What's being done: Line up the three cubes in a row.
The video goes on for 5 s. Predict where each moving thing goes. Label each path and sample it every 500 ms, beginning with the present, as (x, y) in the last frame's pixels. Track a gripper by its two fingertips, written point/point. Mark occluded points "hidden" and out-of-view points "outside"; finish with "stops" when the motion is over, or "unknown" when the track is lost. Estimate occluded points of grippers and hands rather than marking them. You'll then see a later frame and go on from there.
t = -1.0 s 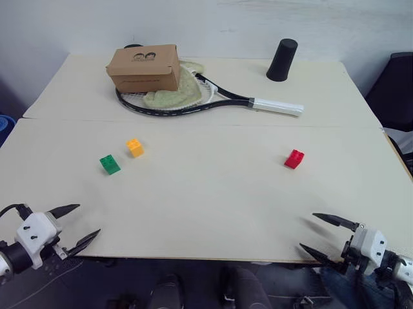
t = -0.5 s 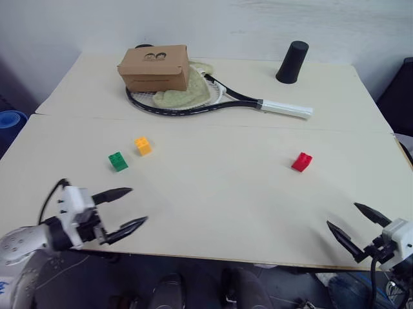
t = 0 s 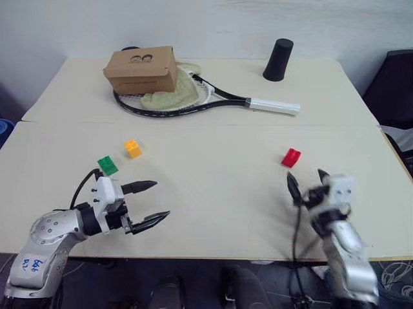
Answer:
red toy brick: (291, 158) (282, 149) (266, 138) (231, 181) (225, 189) (224, 193) stops
green toy brick: (108, 165) (106, 165) (103, 166) (104, 167) (104, 167) (103, 167) (110, 164) (110, 164) (107, 164) (122, 171) (192, 191)
left gripper: (157, 183)/(170, 211) (161, 182)/(174, 211) (160, 184)/(174, 213) (152, 189)/(167, 217) (150, 191)/(166, 219) (103, 203)/(127, 223) (10, 213)/(47, 218) (48, 174)/(77, 184) (91, 162)/(109, 173) (126, 164)/(136, 176) (201, 187)/(200, 201)
right gripper: (319, 169)/(288, 172) (294, 146)/(270, 148) (272, 132)/(255, 137) (223, 173)/(223, 187) (217, 182)/(217, 195) (224, 153)/(223, 185) (254, 170)/(250, 202) (256, 160)/(248, 194) (260, 153)/(250, 189) (263, 156)/(253, 191) (270, 169)/(263, 205)

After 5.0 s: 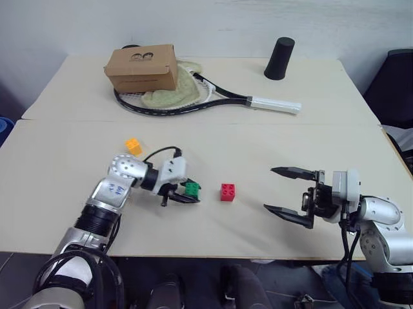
yellow toy brick: (134, 147) (135, 146) (130, 149) (133, 147) (136, 147) (134, 147) (138, 146) hidden (136, 149) (150, 183) (156, 187)
left gripper: (201, 187)/(200, 201) (203, 189)/(202, 203) (174, 175)/(176, 201) (81, 171)/(105, 186) (79, 136)/(108, 143) (118, 148)/(146, 147) (121, 144)/(151, 140) (127, 143)/(147, 140) (130, 145)/(143, 147) (157, 176)/(157, 193) (165, 181)/(163, 197)
right gripper: (270, 169)/(263, 205) (270, 171)/(261, 206) (268, 173)/(261, 207) (259, 161)/(250, 195) (253, 156)/(244, 191) (254, 159)/(245, 192) (250, 162)/(241, 196) (251, 166)/(242, 198) (252, 167)/(243, 200) (258, 172)/(252, 207) (266, 175)/(258, 210)

